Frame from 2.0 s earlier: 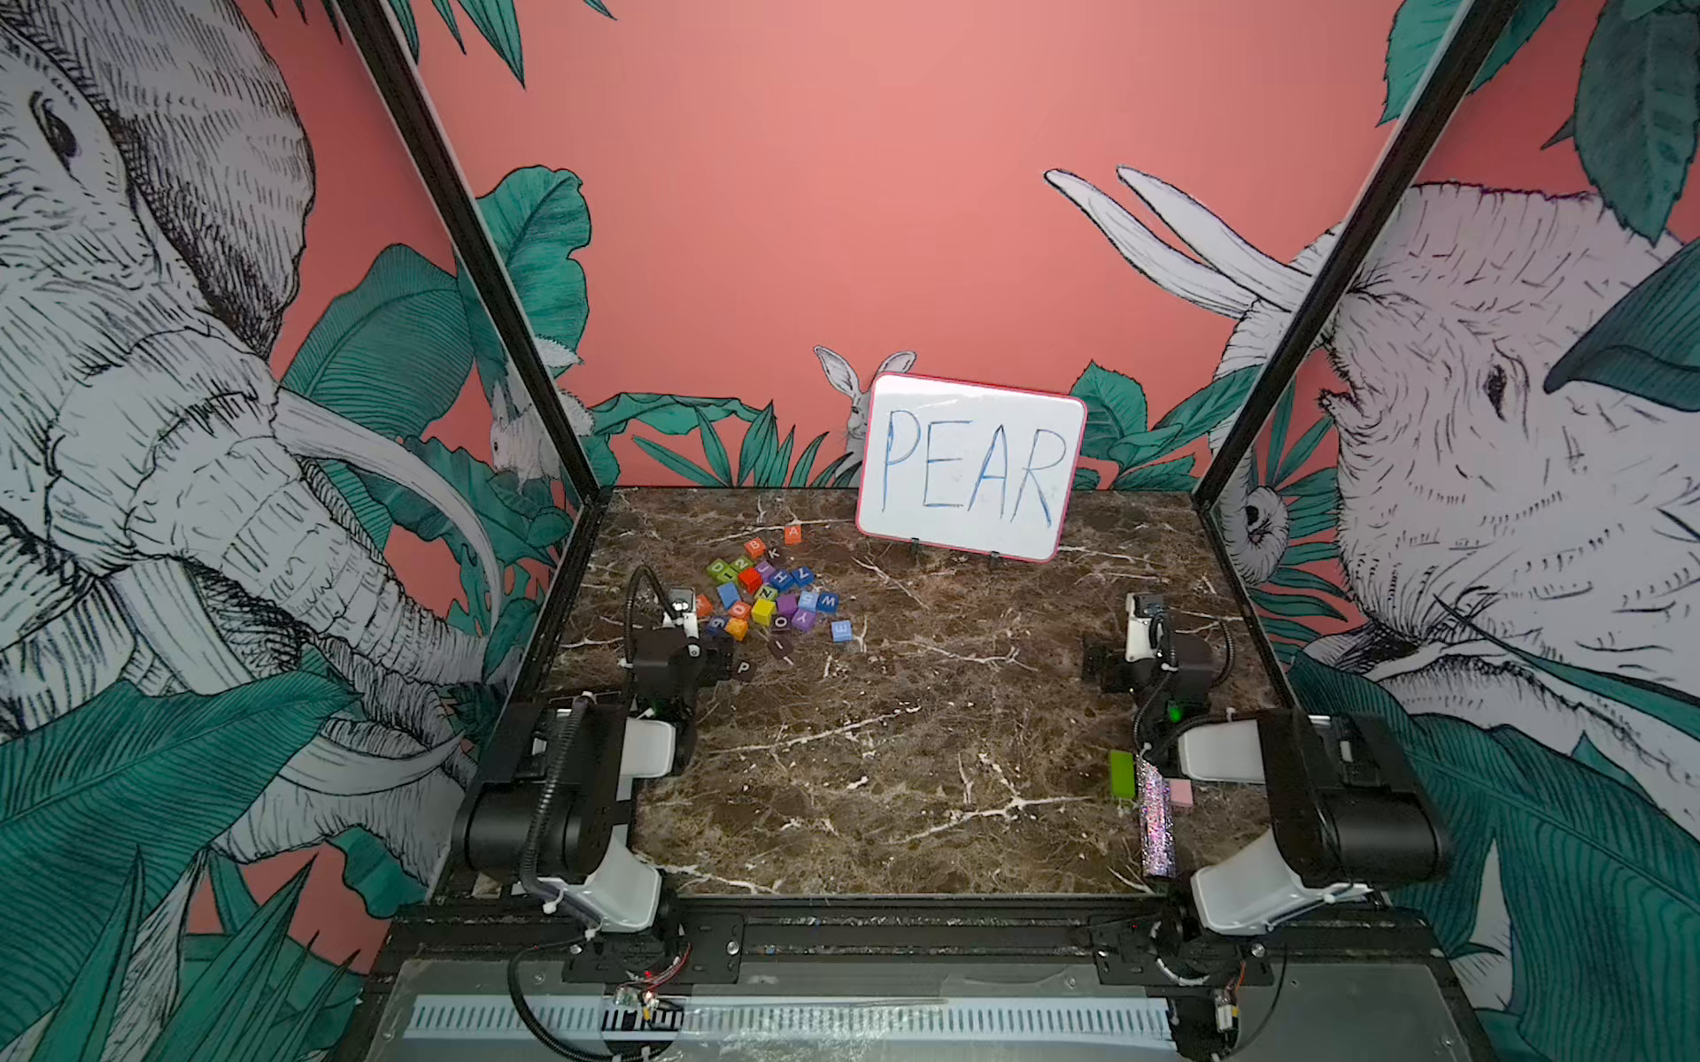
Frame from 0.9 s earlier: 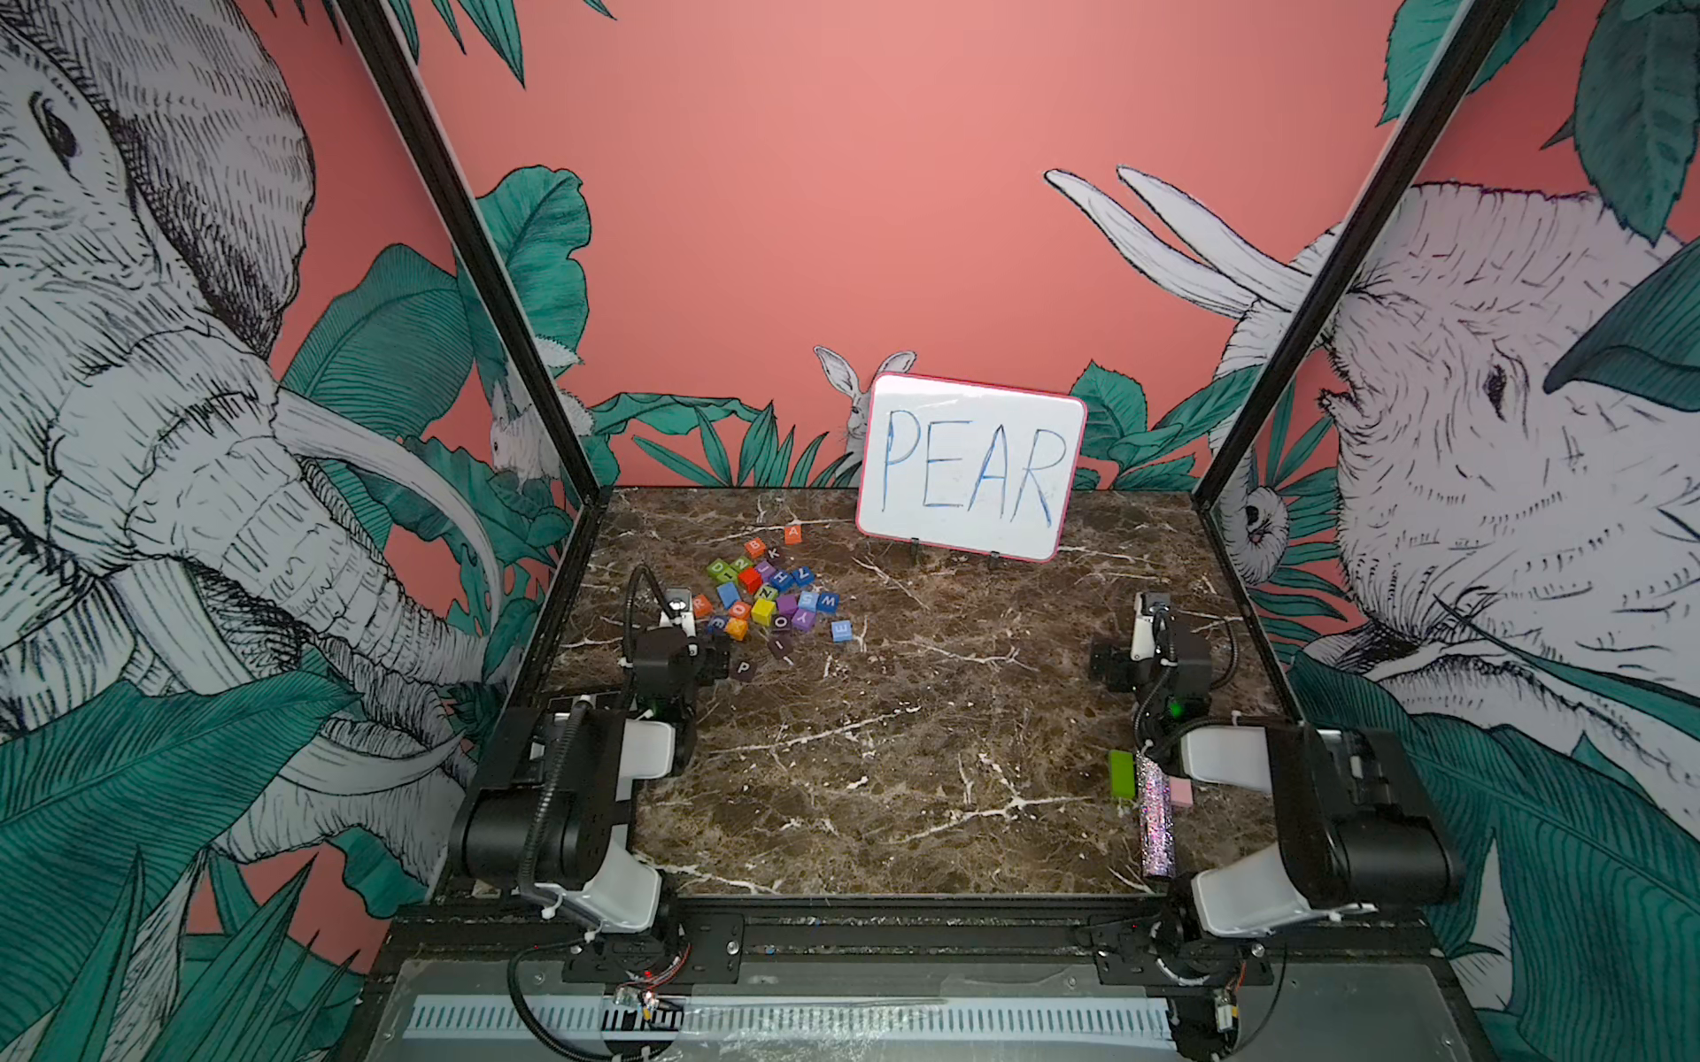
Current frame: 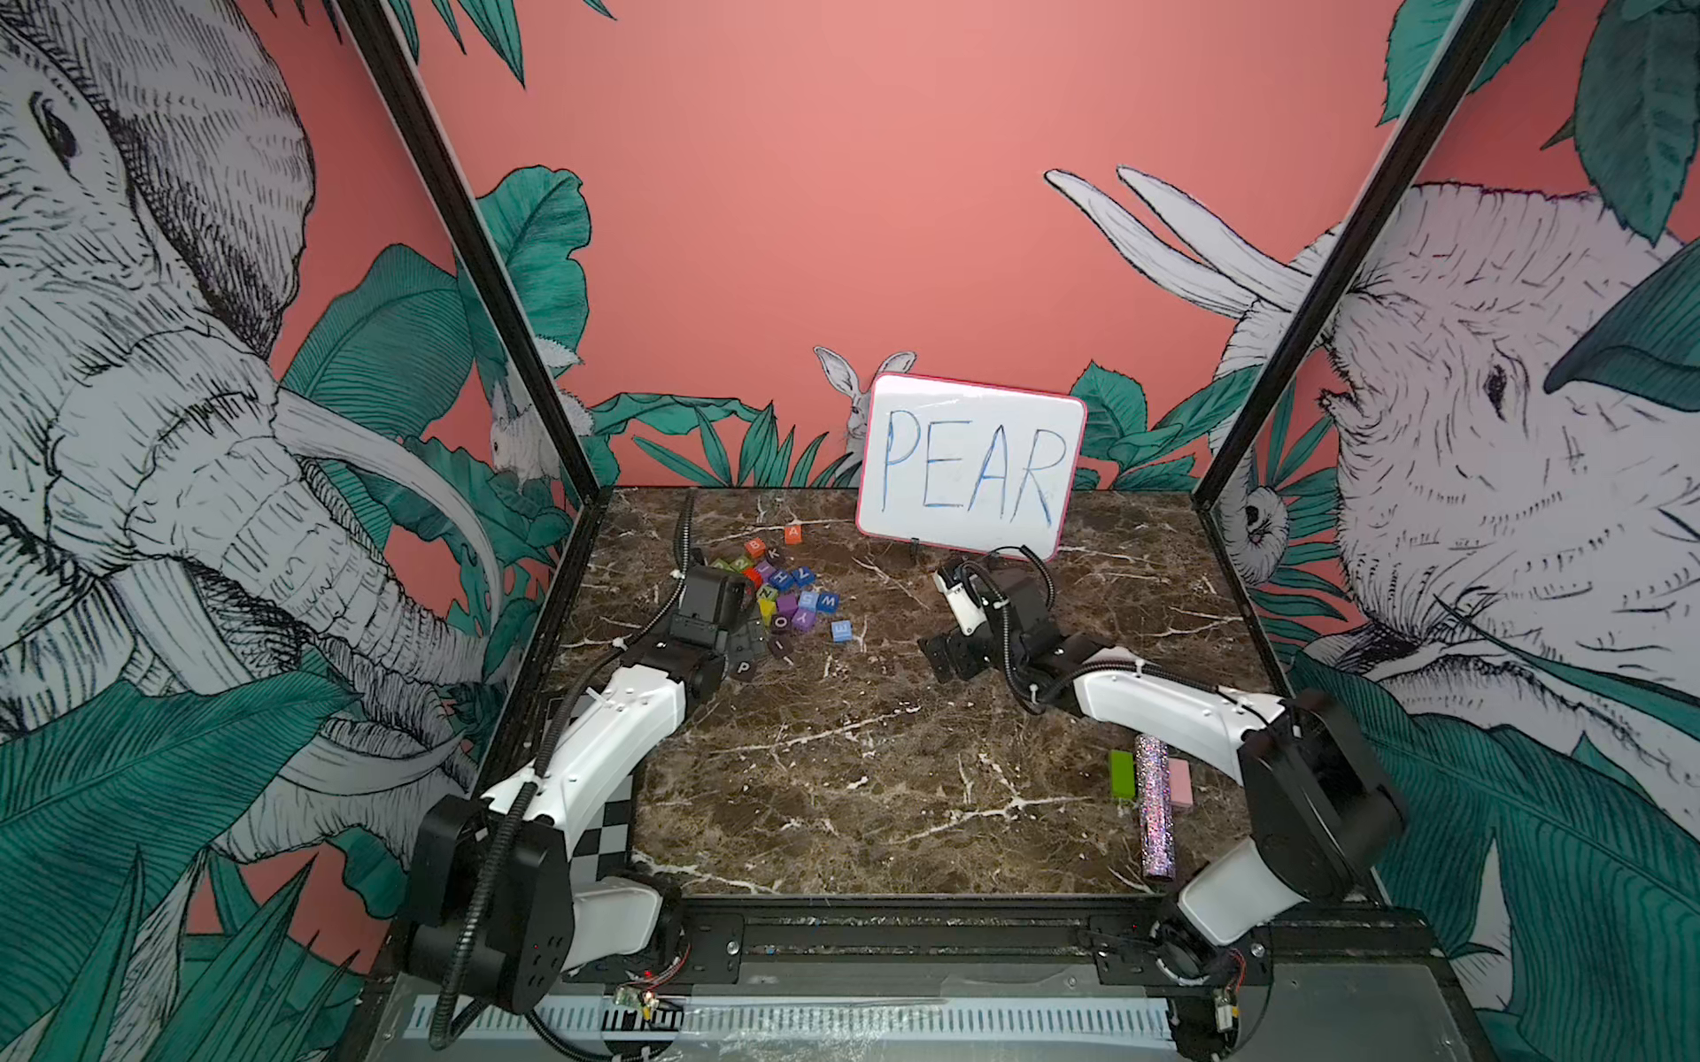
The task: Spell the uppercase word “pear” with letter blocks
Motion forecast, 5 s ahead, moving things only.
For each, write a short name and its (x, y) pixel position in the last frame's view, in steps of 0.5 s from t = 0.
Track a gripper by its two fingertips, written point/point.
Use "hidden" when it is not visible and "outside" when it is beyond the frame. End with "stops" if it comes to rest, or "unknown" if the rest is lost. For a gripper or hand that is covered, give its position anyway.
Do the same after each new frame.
left gripper: (725, 653)/(762, 653) (749, 661)/(789, 661) (752, 658)/(791, 659) (734, 664)/(771, 667) (729, 666)/(762, 669) (730, 666)/(756, 669) (734, 666)/(758, 669) (746, 666)/(769, 669) (808, 639)/(832, 644) (860, 608)/(884, 613) (873, 601)/(897, 606)

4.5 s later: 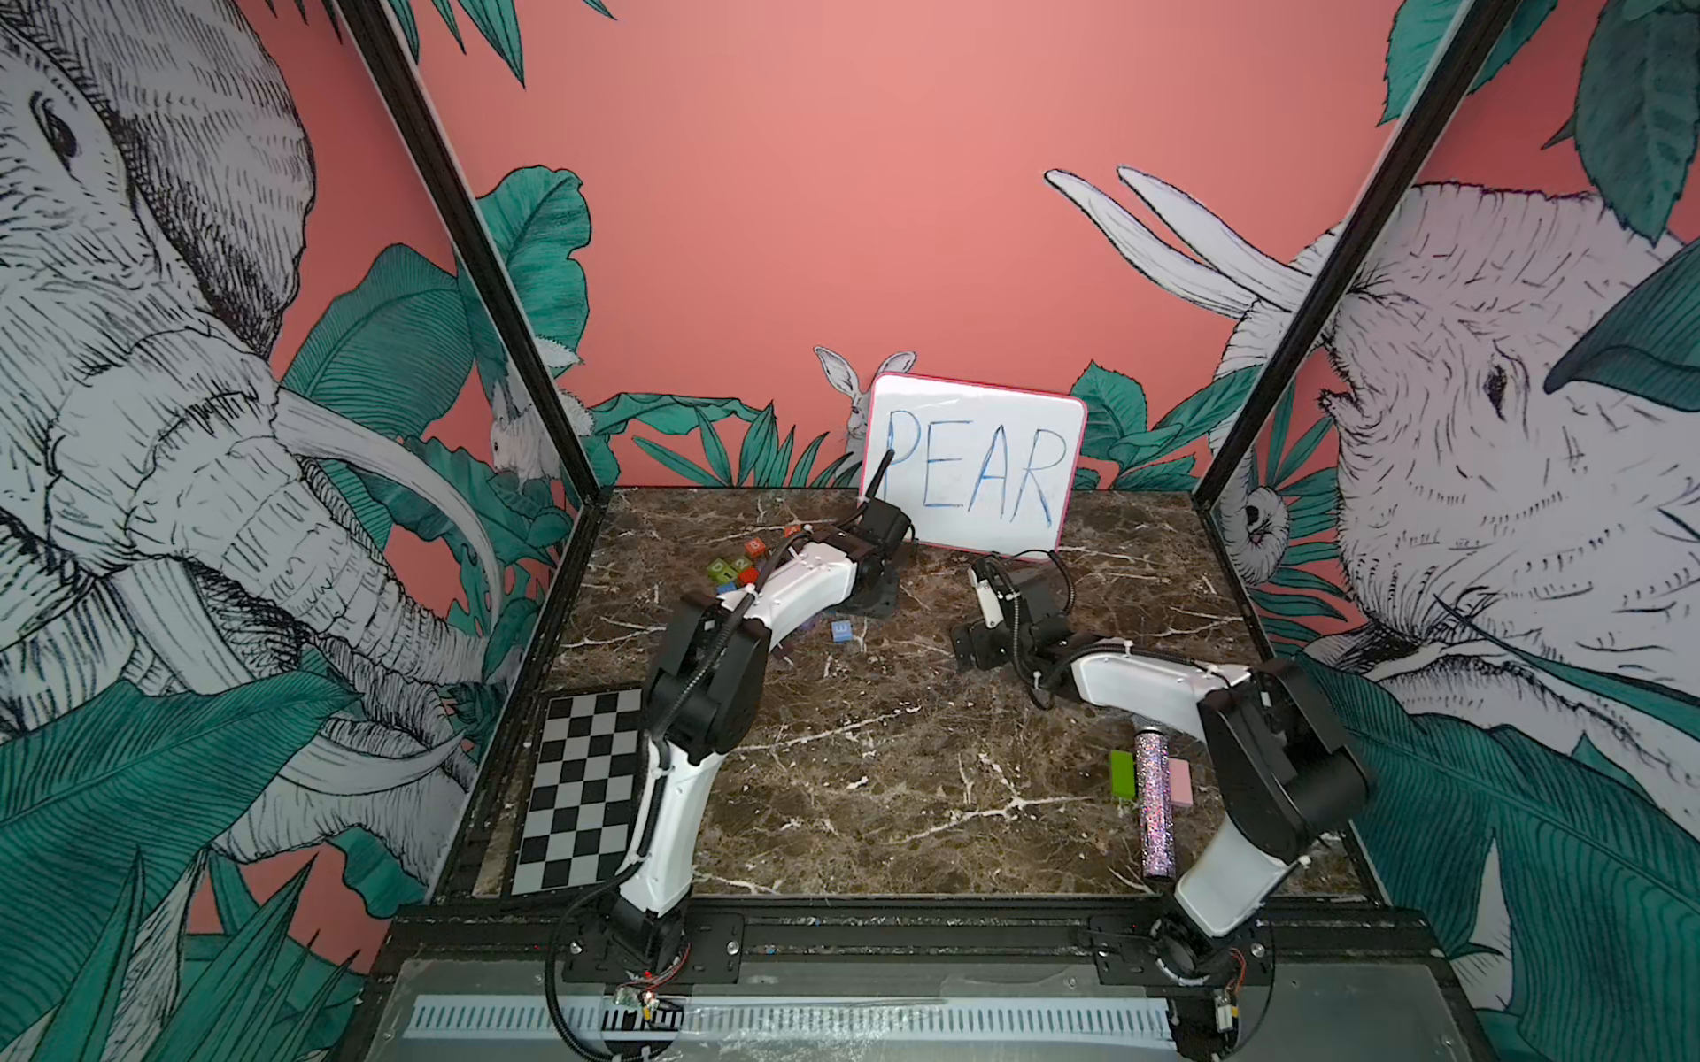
left gripper: (863, 605)/(887, 611) (874, 600)/(898, 606) (884, 595)/(908, 600) (889, 596)/(912, 602) (892, 597)/(914, 603) (892, 597)/(914, 603) (890, 597)/(918, 603) (888, 595)/(921, 601) (884, 595)/(919, 600) (852, 588)/(886, 594) (807, 583)/(841, 588)
right gripper: (959, 661)/(954, 635) (953, 653)/(947, 627) (946, 646)/(941, 619) (944, 645)/(939, 619) (943, 646)/(938, 619) (943, 647)/(938, 621) (943, 650)/(938, 623) (943, 650)/(938, 624) (943, 648)/(936, 621) (932, 646)/(923, 620) (916, 646)/(904, 619)

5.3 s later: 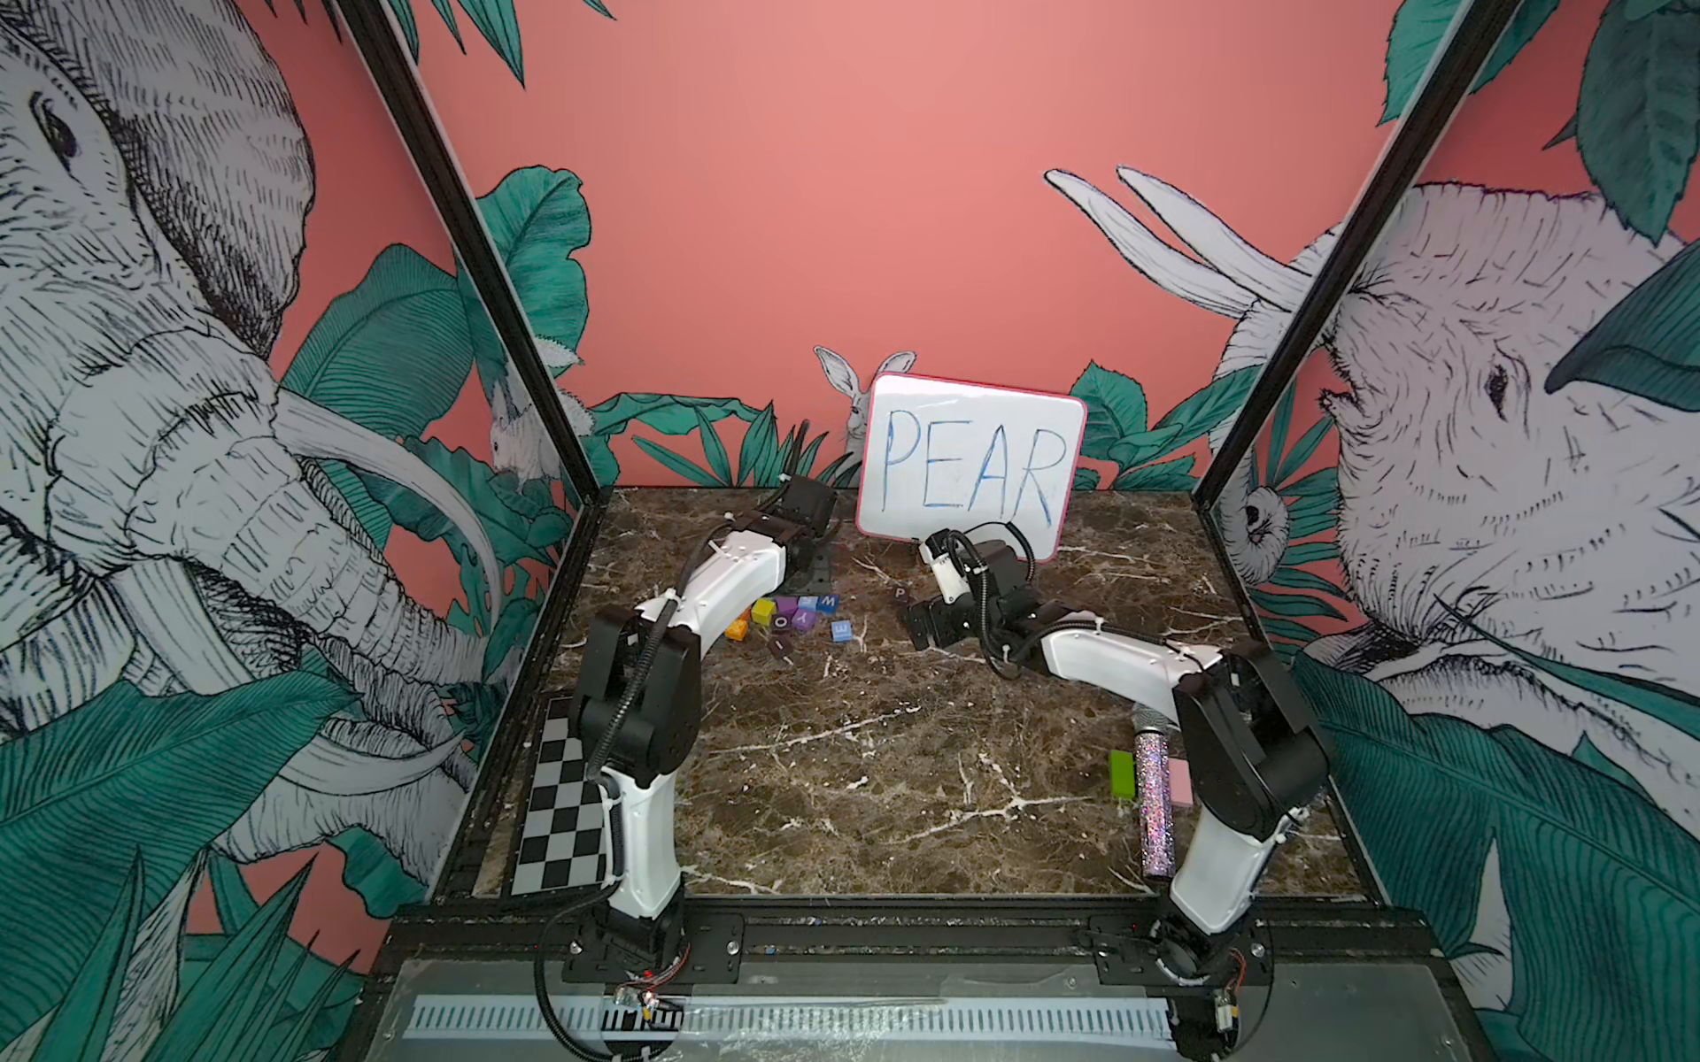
left gripper: (789, 584)/(823, 589) (762, 604)/(796, 609) (744, 611)/(778, 616) (738, 576)/(773, 581) (741, 559)/(775, 564) (739, 550)/(773, 555) (741, 557)/(775, 562) (744, 570)/(778, 573) (754, 578)/(788, 578) (722, 549)/(759, 546) (716, 568)/(751, 566)
right gripper: (911, 643)/(898, 616) (913, 650)/(898, 625) (908, 645)/(892, 621) (890, 613)/(874, 589) stops

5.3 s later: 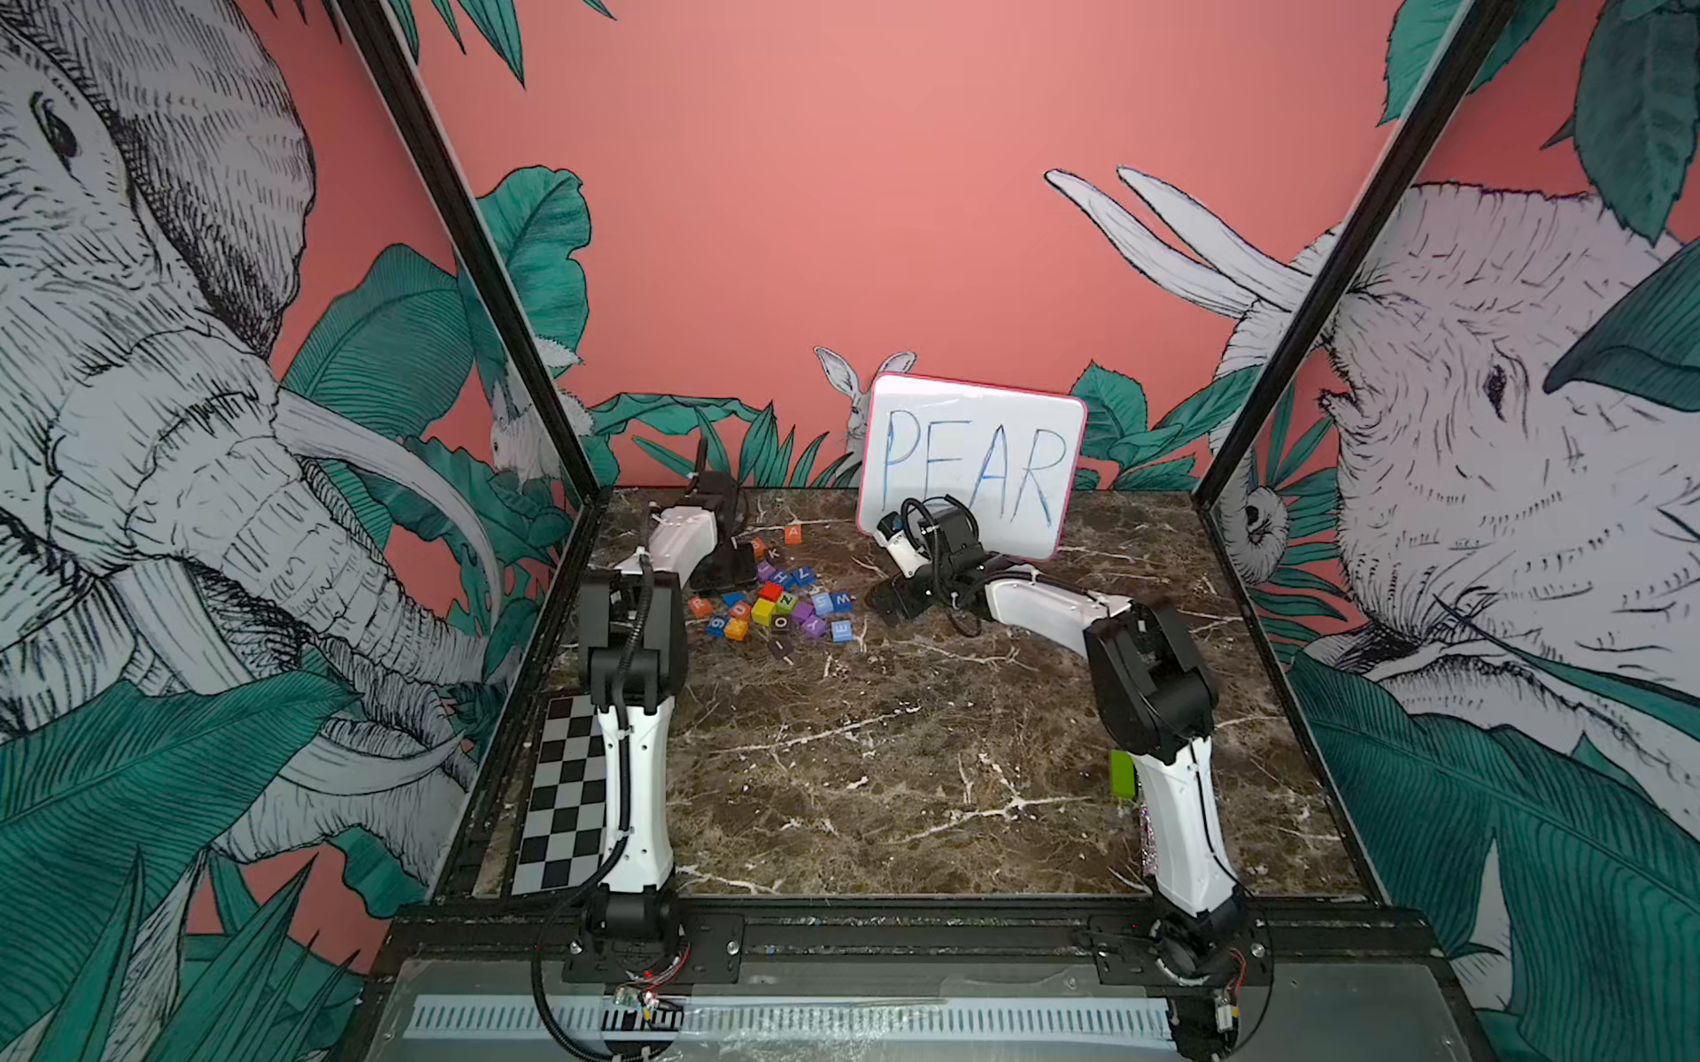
left gripper: (715, 587)/(749, 584) (745, 576)/(780, 576) (759, 560)/(793, 560) (780, 569)/(815, 572) (777, 589)/(812, 592) (774, 601)/(809, 603) (778, 601)/(812, 602) (766, 610)/(800, 606) (741, 627)/(773, 616) stops
right gripper: (882, 619)/(866, 595) (882, 619)/(866, 595) (882, 621)/(866, 597) (883, 623)/(867, 599) (886, 631)/(870, 607) (887, 631)/(871, 607) (886, 636)/(868, 613) (872, 638)/(858, 617) (850, 635)/(845, 613) stops

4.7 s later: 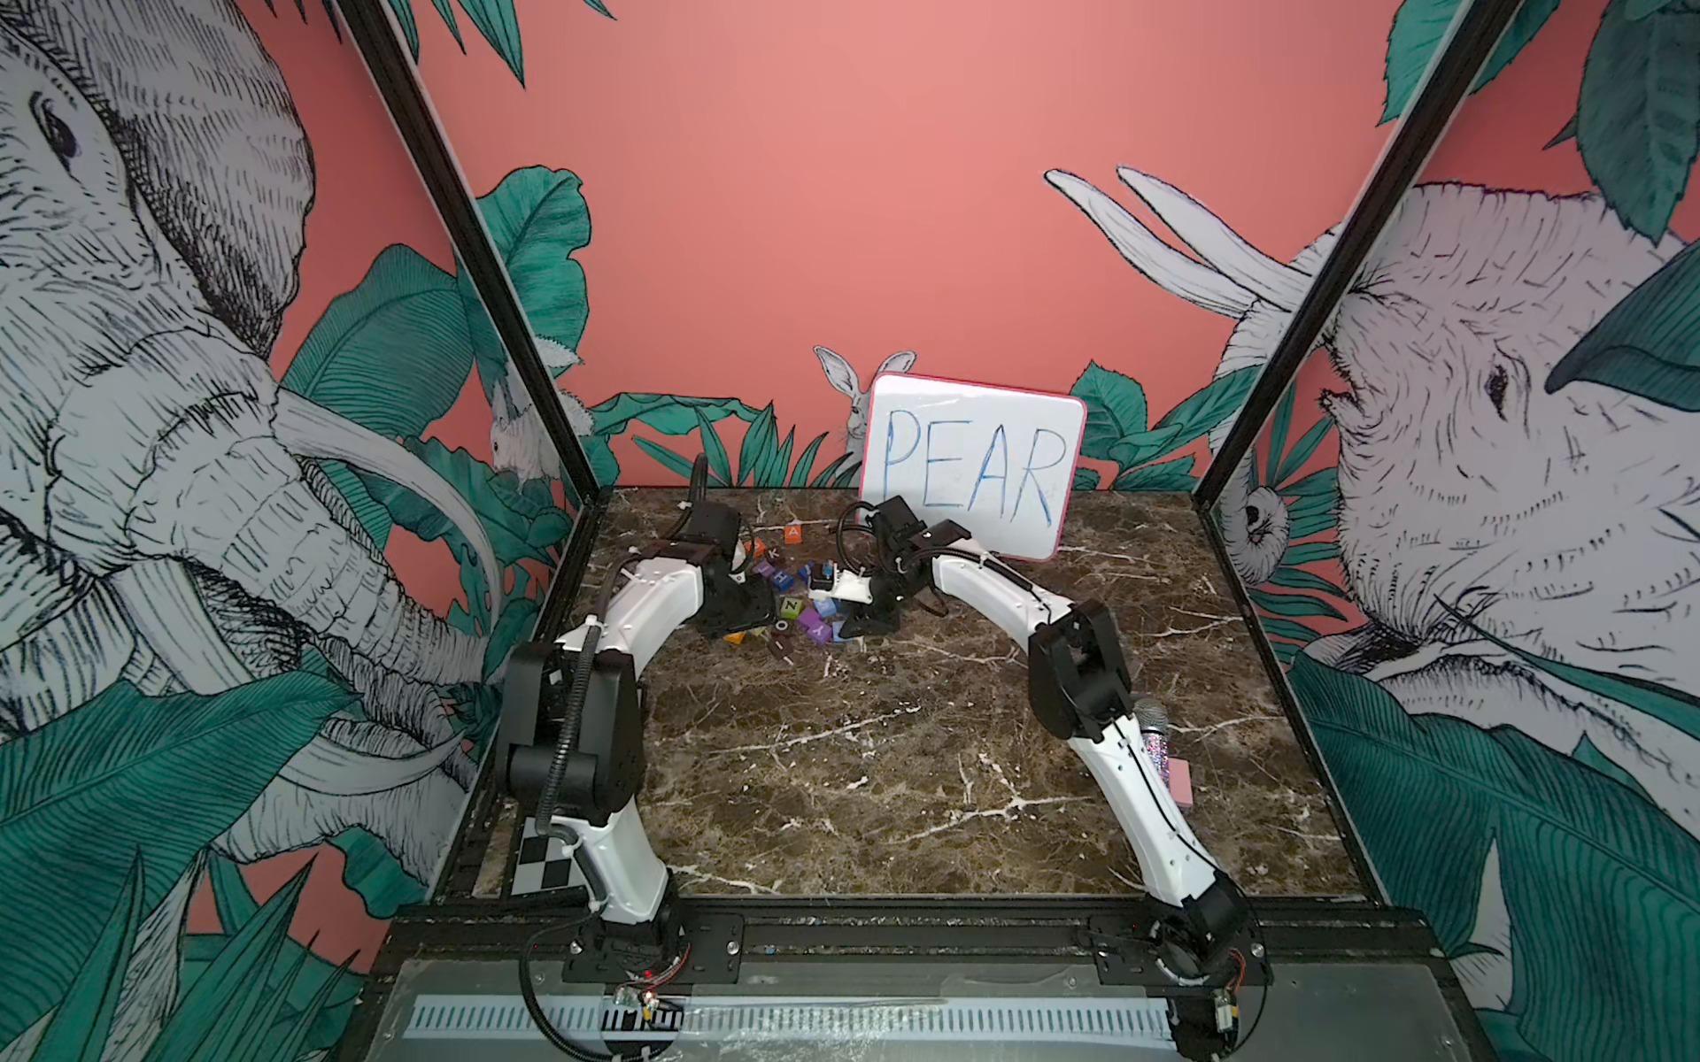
left gripper: (736, 627)/(768, 616) (730, 627)/(762, 616) (729, 627)/(760, 616) (728, 627)/(760, 616) (730, 629)/(762, 619) (778, 629)/(810, 615) (799, 627)/(831, 613) stops
right gripper: (845, 640)/(842, 616) (842, 643)/(839, 619) (844, 643)/(841, 621) (852, 647)/(848, 626) (871, 650)/(866, 629) (925, 636)/(916, 615) (927, 628)/(917, 609) (927, 622)/(919, 603) stops

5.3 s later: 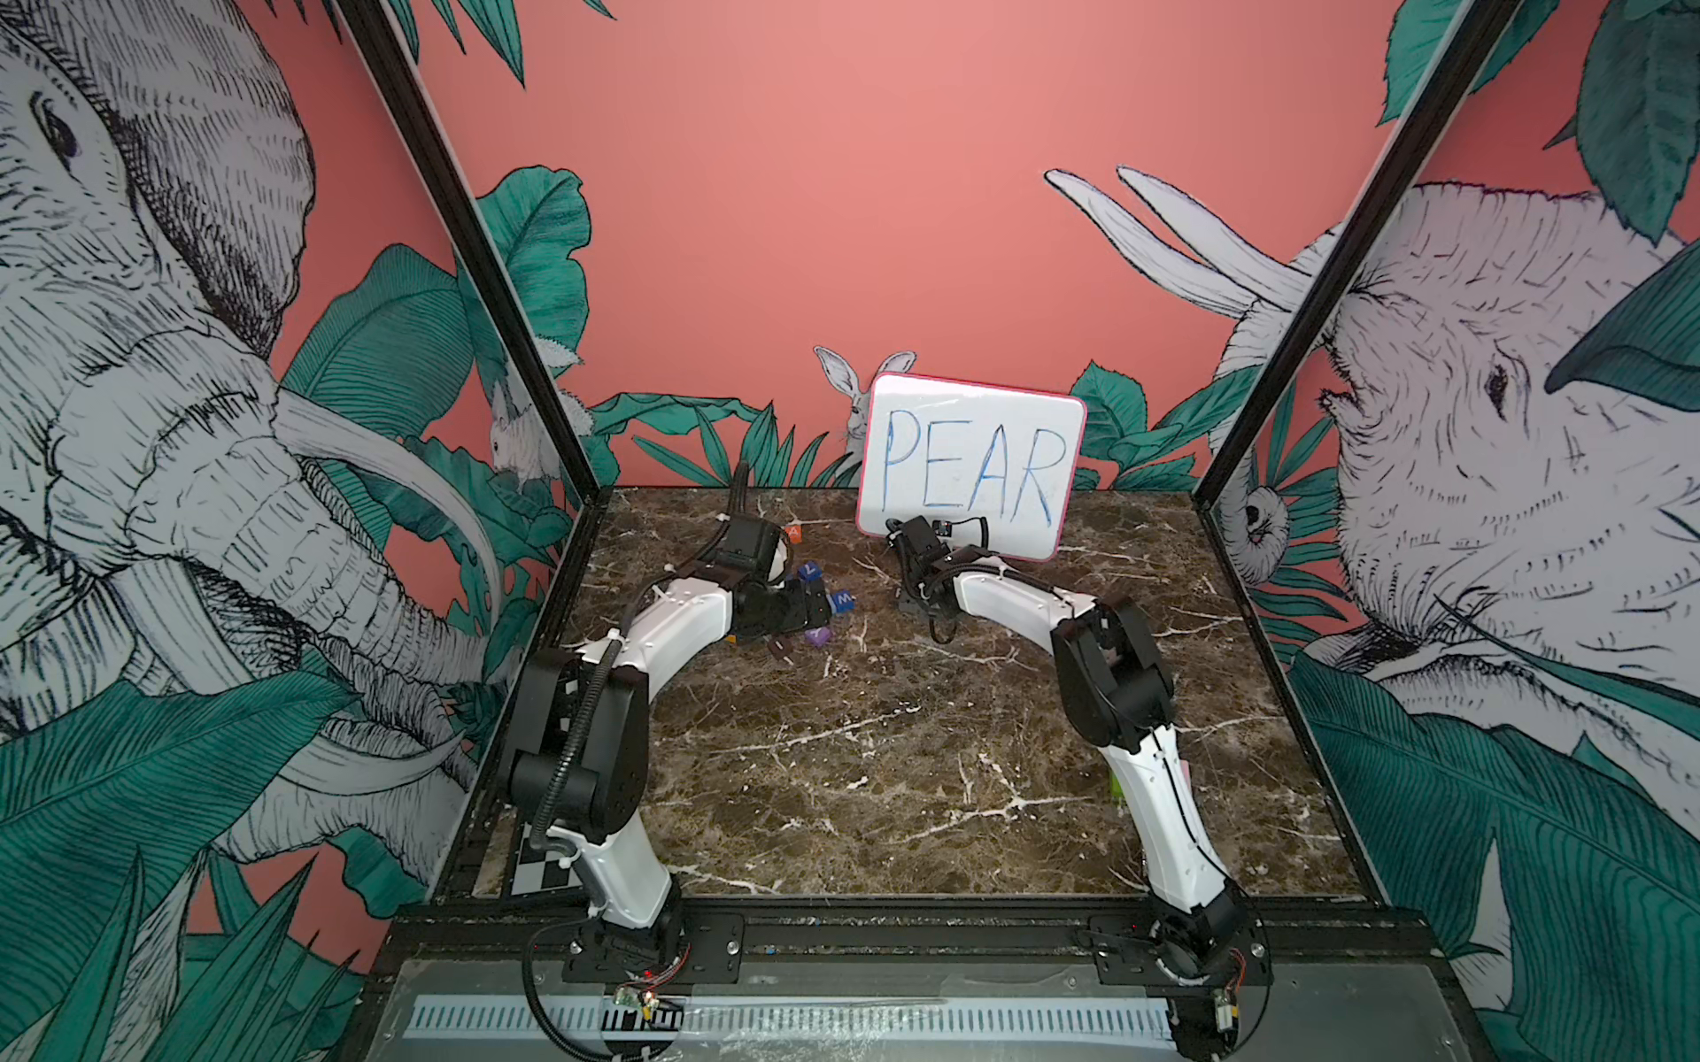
left gripper: (794, 627)/(826, 613) (793, 625)/(825, 612) (789, 621)/(821, 608) (774, 605)/(806, 593) (759, 589)/(790, 578) (749, 573)/(780, 564) (760, 559)/(791, 554) (771, 545)/(801, 545) (779, 536)/(807, 539) (781, 536)/(805, 539) (802, 542)/(826, 544)
right gripper: (927, 613)/(922, 592) (925, 613)/(919, 591) (922, 613)/(911, 589) (910, 608)/(899, 584) (899, 602)/(886, 578) (889, 597)/(876, 573) (888, 596)/(874, 572) (886, 595)/(872, 571) (886, 595)/(873, 572) (890, 597)/(877, 573) (911, 597)/(903, 571)

